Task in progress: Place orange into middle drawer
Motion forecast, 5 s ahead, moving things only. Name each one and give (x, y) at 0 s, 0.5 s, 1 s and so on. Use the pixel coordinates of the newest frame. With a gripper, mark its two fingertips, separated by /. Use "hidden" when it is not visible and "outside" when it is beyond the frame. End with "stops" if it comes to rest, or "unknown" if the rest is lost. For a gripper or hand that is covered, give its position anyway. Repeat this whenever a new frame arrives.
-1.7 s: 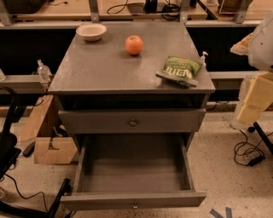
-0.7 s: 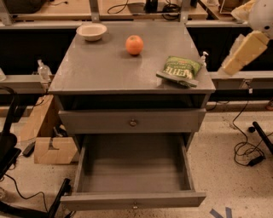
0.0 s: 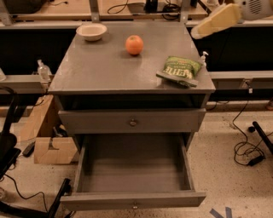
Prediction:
orange: (134, 45) (134, 45) (134, 45) (134, 45) (134, 45) (134, 45) (134, 45) (134, 45) (134, 45) (130, 45) (128, 45)
robot gripper with yellow fingers: (194, 34)/(209, 1) (184, 33)/(199, 3) (173, 32)/(188, 6) (161, 33)/(177, 9) (148, 36)/(163, 14) (135, 39)/(150, 19) (125, 43)/(140, 23) (120, 48)/(134, 27) (119, 55)/(131, 33) (121, 54)/(128, 40) (121, 53)/(127, 41)

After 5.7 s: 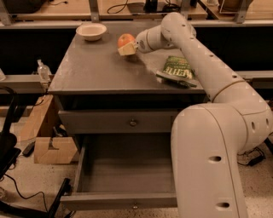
orange: (127, 43) (132, 32) (134, 43) (134, 65) (129, 87) (129, 95) (131, 116) (135, 137) (138, 146) (128, 154) (115, 167)
robot gripper with yellow fingers: (120, 52)/(125, 40) (124, 43)/(131, 29) (127, 56)/(133, 40) (128, 79)/(135, 61) (122, 101)/(130, 83) (122, 109)/(129, 90) (125, 129)/(131, 111) (129, 150)/(135, 133) (133, 158)/(138, 142) (123, 166)/(128, 150) (110, 178)/(115, 164)

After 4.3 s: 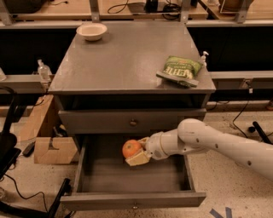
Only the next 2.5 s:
orange: (132, 149) (119, 163) (110, 171) (106, 173) (105, 174) (104, 174)
robot gripper with yellow fingers: (127, 161)/(132, 145) (114, 174)/(119, 159) (105, 181)/(110, 167) (101, 183)/(106, 170) (100, 184)/(105, 171) (99, 184)/(104, 171)

